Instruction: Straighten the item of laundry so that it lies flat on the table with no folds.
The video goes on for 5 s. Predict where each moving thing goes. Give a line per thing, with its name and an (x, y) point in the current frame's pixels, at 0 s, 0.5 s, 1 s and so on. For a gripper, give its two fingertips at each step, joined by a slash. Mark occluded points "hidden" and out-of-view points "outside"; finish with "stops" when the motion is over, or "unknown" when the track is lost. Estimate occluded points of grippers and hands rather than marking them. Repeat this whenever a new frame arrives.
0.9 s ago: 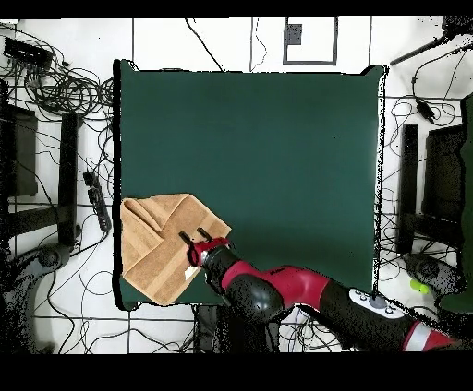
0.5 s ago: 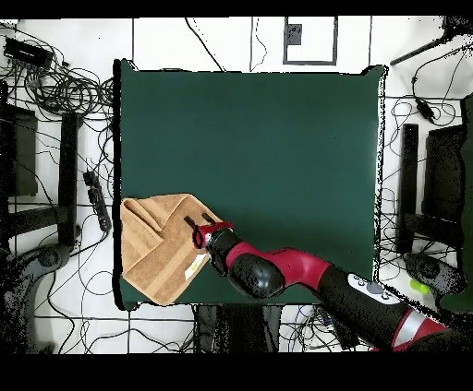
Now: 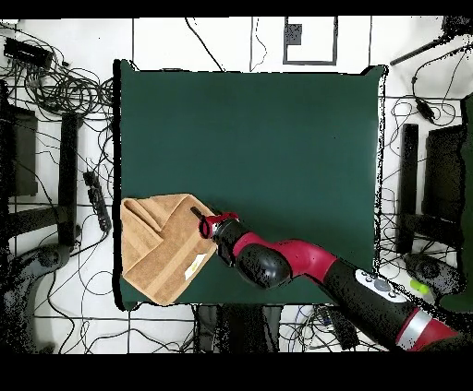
gripper: (196, 208)/(208, 207) (205, 211)/(217, 209) (220, 205)/(231, 203) (220, 199)/(231, 198) (206, 204)/(216, 202) (198, 205)/(208, 203) (193, 204)/(203, 201) (195, 192)/(204, 191) (194, 188)/(204, 187) (188, 198)/(200, 193) (204, 195)/(217, 191)

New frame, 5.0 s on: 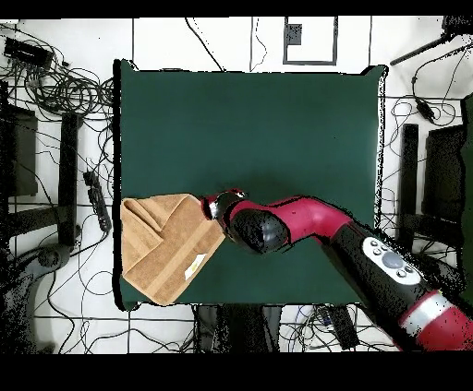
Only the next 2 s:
gripper: (204, 195)/(217, 191) (234, 199)/(249, 196) (246, 224)/(262, 221) (253, 263)/(270, 267) (260, 309)/(280, 314)

